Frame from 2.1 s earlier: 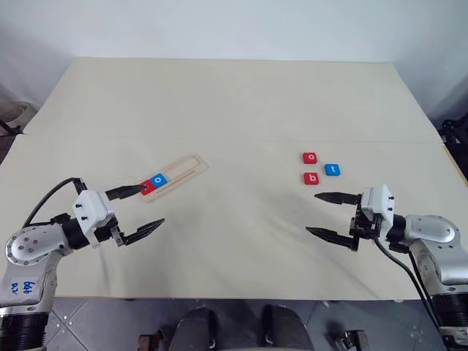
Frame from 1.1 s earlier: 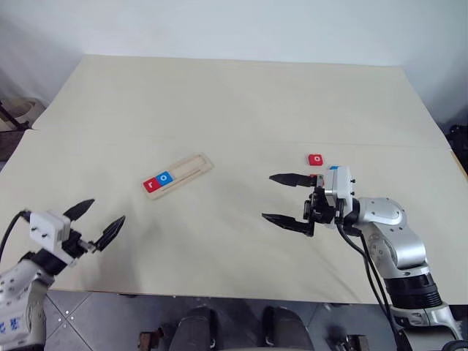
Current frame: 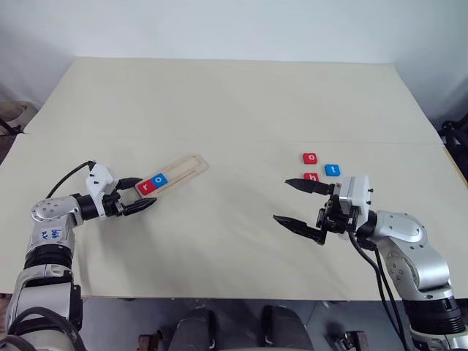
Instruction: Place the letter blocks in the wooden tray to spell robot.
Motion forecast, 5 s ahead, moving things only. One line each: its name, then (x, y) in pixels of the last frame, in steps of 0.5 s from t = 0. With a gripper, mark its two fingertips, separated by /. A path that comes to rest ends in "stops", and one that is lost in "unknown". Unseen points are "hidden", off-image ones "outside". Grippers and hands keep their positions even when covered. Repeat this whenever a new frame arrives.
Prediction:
wooden tray: (172, 177) (192, 182) (245, 211) (260, 210) (256, 209) stops
red letter r block: (146, 187) (165, 189) (216, 209) (231, 205) (227, 204) stops
blue letter o block: (159, 181) (178, 184) (230, 209) (246, 206) (242, 205) stops
red letter b block: (311, 178) (316, 180) (317, 180) (317, 181) (313, 179) (315, 180) (314, 180) (313, 179) (312, 179) (312, 179) (319, 184)
left gripper: (143, 179)/(157, 198) (163, 181)/(174, 203) (218, 198)/(219, 225) (233, 195)/(234, 222) (214, 186)/(217, 216) (179, 186)/(192, 215) (185, 182)/(200, 212) (191, 180)/(205, 210) (190, 178)/(206, 208) (188, 177)/(205, 207) (195, 179)/(210, 210)
right gripper: (284, 181)/(273, 216) (294, 184)/(282, 217) (337, 210)/(322, 243) (357, 221)/(337, 252) (371, 214)/(345, 240) (358, 165)/(329, 178) (353, 163)/(324, 173) (354, 164)/(325, 173) (344, 162)/(315, 172) (326, 166)/(301, 175) (326, 177)/(306, 184)

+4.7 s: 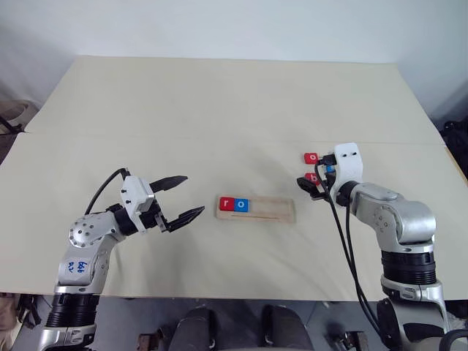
red letter b block: (312, 179) (323, 187) (327, 203) (322, 214) (318, 213) (317, 211) (315, 209) (281, 202) (260, 203) (256, 204) (256, 205)
left gripper: (188, 177)/(205, 206) (200, 180)/(214, 212) (212, 182)/(222, 217) (214, 184)/(223, 218) (211, 186)/(220, 219) (211, 190)/(219, 225) (211, 194)/(219, 231) (211, 192)/(219, 229) (209, 192)/(218, 227) (207, 190)/(217, 225) (208, 188)/(218, 223)
right gripper: (319, 169)/(297, 178) (330, 182)/(313, 188) (335, 201)/(320, 206) (341, 207)/(321, 216) (345, 198)/(325, 218) (331, 199)/(320, 217) (316, 200)/(314, 216) (280, 194)/(279, 210) (259, 194)/(259, 212) (270, 188)/(269, 213) (271, 188)/(270, 202)

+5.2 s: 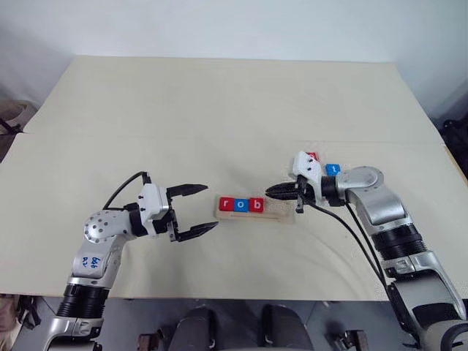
right gripper: (265, 190)/(265, 194) (260, 198)/(260, 201) (343, 193)/(331, 208) (376, 203)/(349, 219) (347, 162)/(320, 174) (334, 151)/(308, 161) (336, 154)/(312, 163) (324, 151)/(302, 157) (316, 152)/(296, 156) (313, 155)/(293, 159) (312, 158)/(297, 163)

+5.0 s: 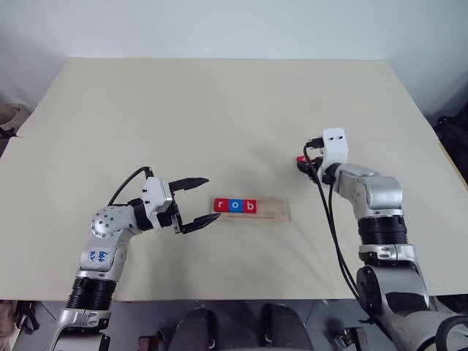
red letter o block: (303, 160) (311, 191) (306, 214) (307, 215) (309, 216) (311, 218) (305, 213) (291, 204) (281, 204) (271, 203) (271, 203)
left gripper: (210, 180)/(222, 214) (210, 182)/(221, 216) (210, 185)/(220, 219) (204, 193)/(211, 230) (200, 200)/(207, 238) (202, 198)/(208, 236) (204, 193)/(211, 232) (206, 192)/(213, 230) stops
right gripper: (312, 158)/(297, 163) (319, 189)/(303, 194) (314, 211)/(295, 219) (308, 208)/(304, 232) (299, 207)/(303, 237) (303, 209)/(305, 231) (303, 204)/(303, 221) (290, 196)/(290, 214) (279, 191)/(279, 214) (268, 186)/(268, 215) (279, 203)/(279, 205)

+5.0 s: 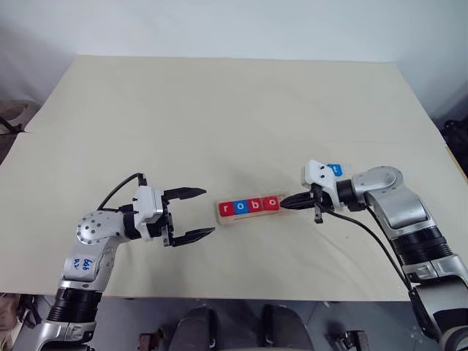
blue letter t block: (334, 170) (334, 170) (334, 170) (334, 170) (334, 170) (334, 170) (334, 170) (335, 170) (334, 169) (332, 186) (330, 215)
left gripper: (207, 191)/(216, 228) (206, 190)/(216, 227) (206, 189)/(216, 226) (205, 189)/(216, 225) (205, 189)/(216, 224) (208, 185)/(218, 220) (210, 181)/(219, 216) (211, 179)/(220, 213) (209, 181)/(220, 215) (211, 182)/(221, 216) (215, 184)/(223, 217)
right gripper: (279, 203)/(279, 205) (273, 201)/(273, 204) (275, 195)/(275, 197) (275, 187)/(275, 190) (276, 192)/(276, 195) (306, 181)/(296, 186) (336, 170)/(315, 178) (358, 161)/(330, 169) (344, 165)/(325, 168) (340, 182)/(321, 185) (339, 210)/(317, 211)

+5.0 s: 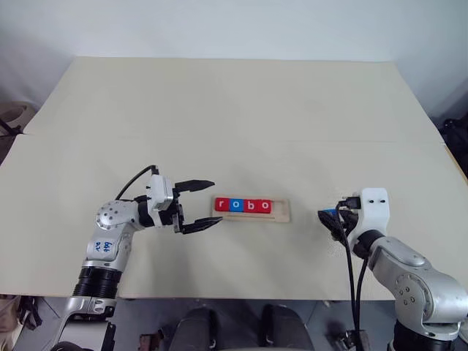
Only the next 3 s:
blue letter t block: (330, 215) (331, 216) (332, 217) (306, 199) (282, 202) (281, 208) (282, 208)
left gripper: (215, 184)/(223, 217) (210, 184)/(219, 218) (212, 188)/(219, 224) (211, 191)/(218, 227) (213, 190)/(220, 227) (212, 189)/(219, 225) (201, 190)/(209, 225)
right gripper: (339, 210)/(317, 211) (339, 197)/(325, 224) (330, 204)/(330, 225) (303, 192)/(302, 208) (279, 194)/(278, 209) (279, 189)/(278, 218) (310, 187)/(305, 211)

